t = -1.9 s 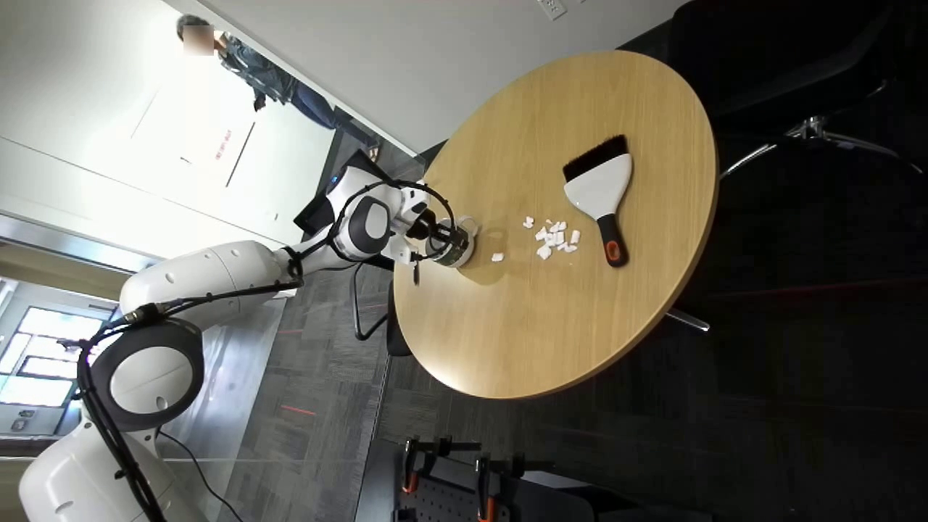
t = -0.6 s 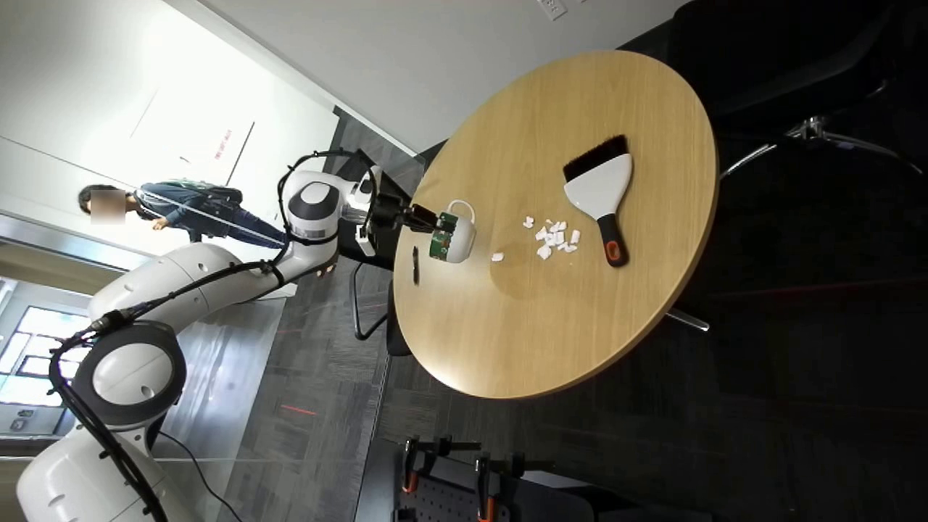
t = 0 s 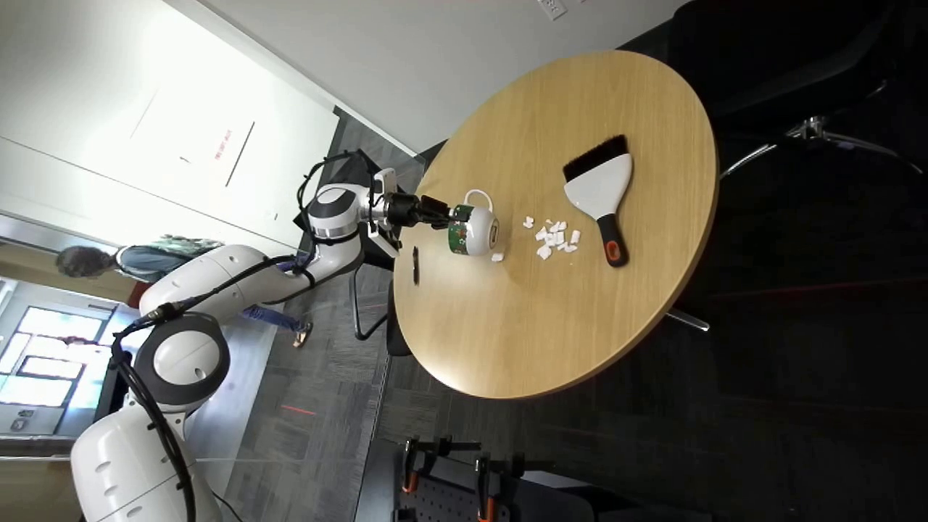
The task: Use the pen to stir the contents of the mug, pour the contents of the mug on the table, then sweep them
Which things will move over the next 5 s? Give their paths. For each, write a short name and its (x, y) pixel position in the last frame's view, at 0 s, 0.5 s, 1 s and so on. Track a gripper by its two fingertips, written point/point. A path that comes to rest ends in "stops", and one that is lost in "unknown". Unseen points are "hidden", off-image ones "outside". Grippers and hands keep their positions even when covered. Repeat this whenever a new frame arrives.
white and green mug: (473, 228) (465, 221) (457, 214) (451, 208) (451, 206) (451, 203) (448, 200) (445, 197) (442, 194) (437, 199) (431, 206)
gripper: (467, 217)/(468, 219) (469, 215)/(470, 217) (442, 202)/(445, 205) (431, 197)/(435, 200) (427, 196)/(432, 198) (426, 196)/(431, 197) (431, 192)/(436, 194) (430, 186)/(435, 188) (427, 183)/(430, 185) (425, 187)/(427, 190) (424, 196)/(425, 198)

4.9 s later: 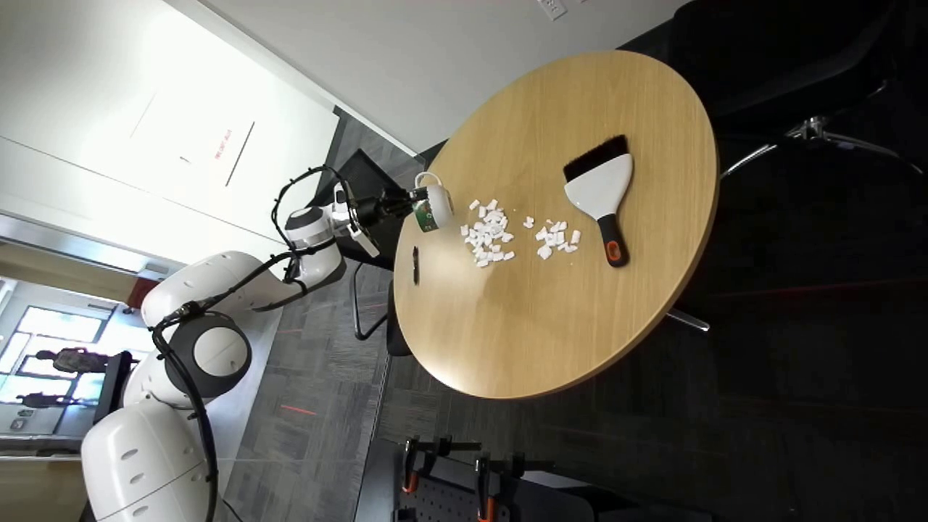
white and green mug: (432, 204) (428, 213) (423, 220) (420, 227) stops
gripper: (425, 195)/(426, 197) (423, 203)/(423, 206) (422, 211)/(421, 213) (423, 217)/(422, 219) (427, 220)/(426, 222) (430, 217)/(427, 221) (429, 209)/(419, 224) (423, 198)/(416, 221) (423, 183)/(422, 208) (444, 183)/(448, 208) (444, 186)/(446, 211)

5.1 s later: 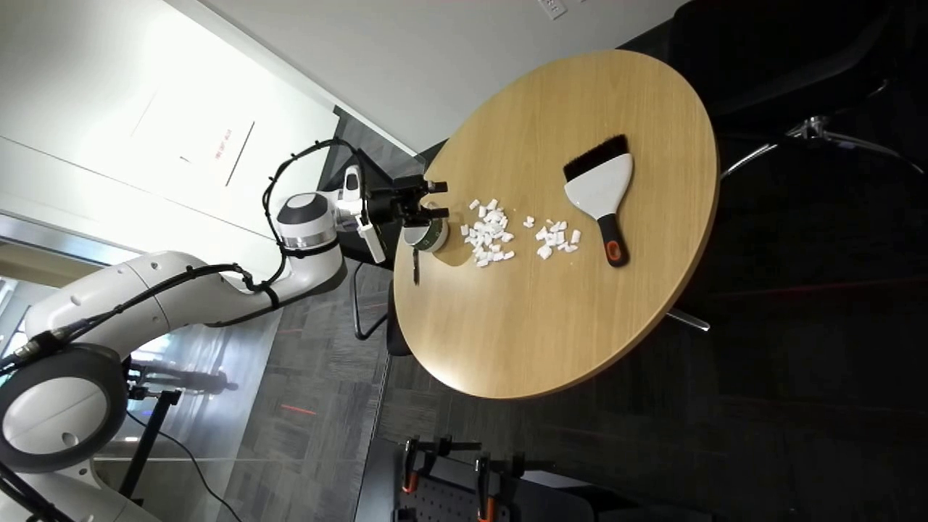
gripper: (446, 187)/(447, 211) (485, 181)/(468, 206) (512, 215)/(481, 235) (518, 219)/(486, 237) (561, 215)/(524, 231) (574, 214)/(535, 231) (600, 218)/(562, 237) (606, 220)/(565, 239) (622, 218)/(580, 237) stops

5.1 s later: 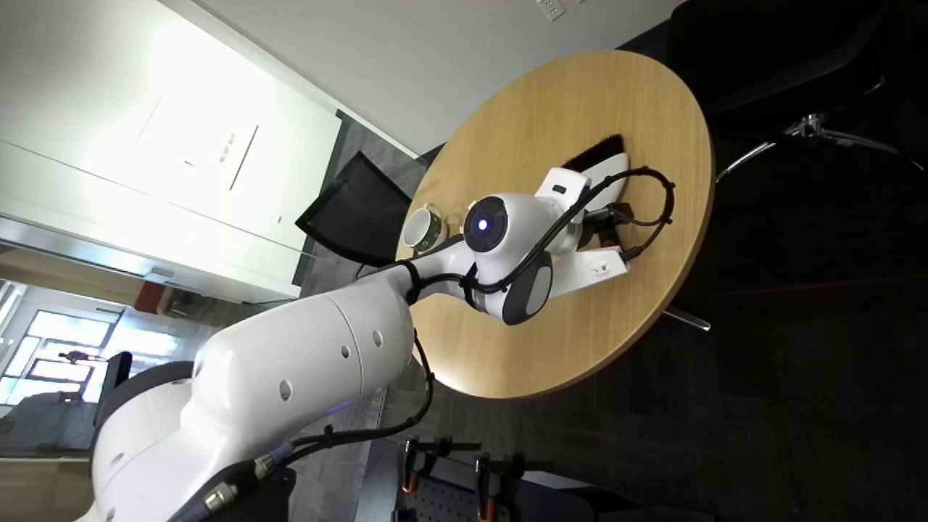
white brush with black handle: (599, 196) (599, 196) (599, 196) (598, 191) (597, 187) (583, 171) (546, 152) (507, 155) (477, 162) (459, 178) (456, 194)
gripper: (626, 218)/(585, 237) (631, 214)/(592, 234) (627, 205)/(589, 227) (618, 206)/(600, 216) (616, 204)/(600, 213) (600, 181)/(584, 193) (563, 160)/(550, 175) (524, 158)/(514, 173) (493, 171)/(486, 186) (472, 182)/(468, 197) (471, 202)/(467, 217)

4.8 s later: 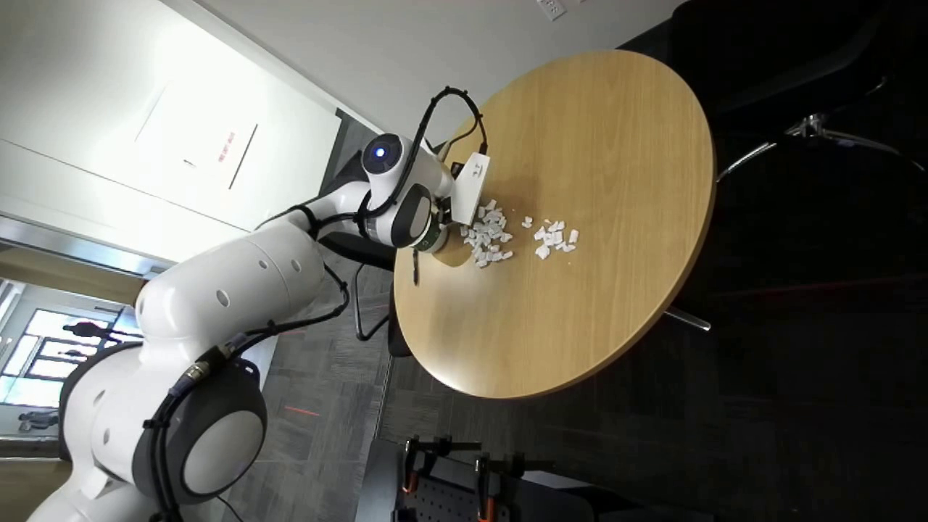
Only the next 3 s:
white brush with black handle: (452, 190) (461, 200) (472, 209) (488, 218) (514, 229) (536, 240) (536, 241)
pile of small white pieces: (487, 233) (489, 236) (493, 240) (502, 244) (514, 244) stops
gripper: (469, 194)/(465, 209) (477, 209)/(473, 224) (491, 216)/(487, 232) (513, 220)/(507, 236) (532, 222)/(526, 240) (547, 224)/(539, 243) (541, 218)/(533, 240)

